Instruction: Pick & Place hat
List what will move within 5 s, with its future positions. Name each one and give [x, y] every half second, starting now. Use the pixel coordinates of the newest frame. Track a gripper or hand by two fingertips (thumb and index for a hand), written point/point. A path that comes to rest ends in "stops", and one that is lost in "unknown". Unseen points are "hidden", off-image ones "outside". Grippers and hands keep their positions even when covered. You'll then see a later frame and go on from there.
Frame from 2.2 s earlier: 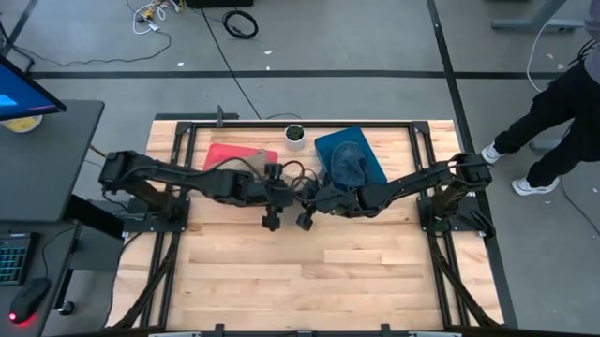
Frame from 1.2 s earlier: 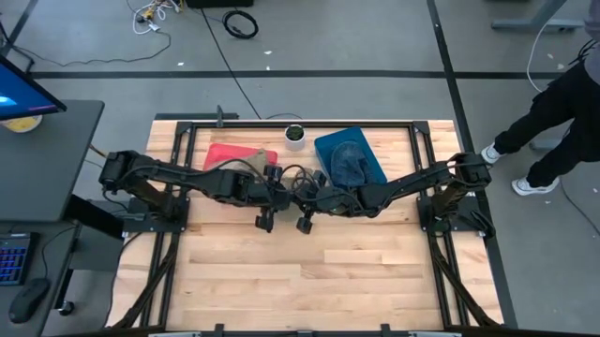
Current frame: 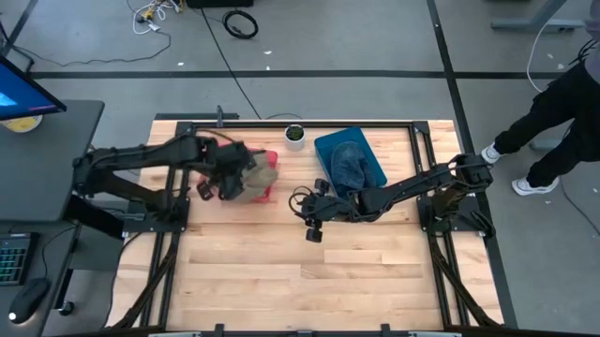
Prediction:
robot's left gripper: [241, 183]/[241, 183] [237, 175]/[237, 175] [245, 174]/[244, 175] [249, 171]/[247, 174] [249, 172]/[248, 174] [246, 160]/[244, 164] [244, 155]/[243, 159] [245, 151]/[243, 156] [242, 147]/[240, 160] [243, 153]/[245, 164] [252, 170]/[253, 171]
robot's right gripper: [295, 214]/[297, 204] [295, 203]/[298, 194] [286, 197]/[288, 185] [275, 189]/[277, 174] [262, 183]/[264, 171] [259, 178]/[259, 177] [254, 183]/[254, 182] [253, 188]/[255, 179] [253, 187]/[256, 175] [280, 176]/[282, 164] [336, 153]/[336, 152]

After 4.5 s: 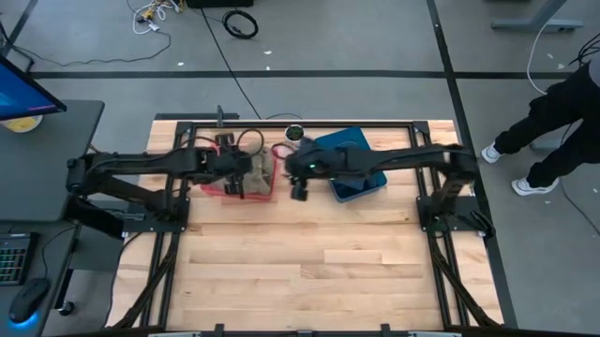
robot's left gripper: [243, 153]/[245, 164] [252, 170]/[253, 171] [239, 178]/[239, 178] [252, 162]/[252, 162] [247, 160]/[247, 160] [245, 173]/[245, 173] [248, 165]/[248, 165] [235, 150]/[235, 150] [237, 169]/[237, 169] [236, 177]/[236, 177] [237, 180]/[237, 180]
robot's right gripper: [280, 176]/[282, 164] [336, 153]/[336, 152] [344, 158]/[344, 157] [344, 161]/[344, 160] [343, 161]/[343, 160] [343, 160]/[343, 160] [343, 161]/[343, 160] [350, 165]/[350, 164] [376, 190]/[376, 189] [388, 193]/[388, 192] [379, 198]/[379, 197]

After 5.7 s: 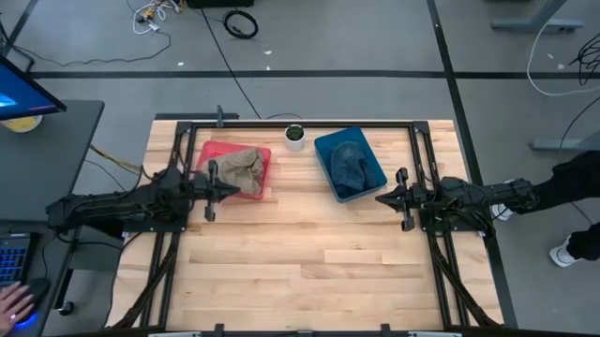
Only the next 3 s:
human hand: [1, 292]/[20, 283] [4, 295]/[30, 281] stops

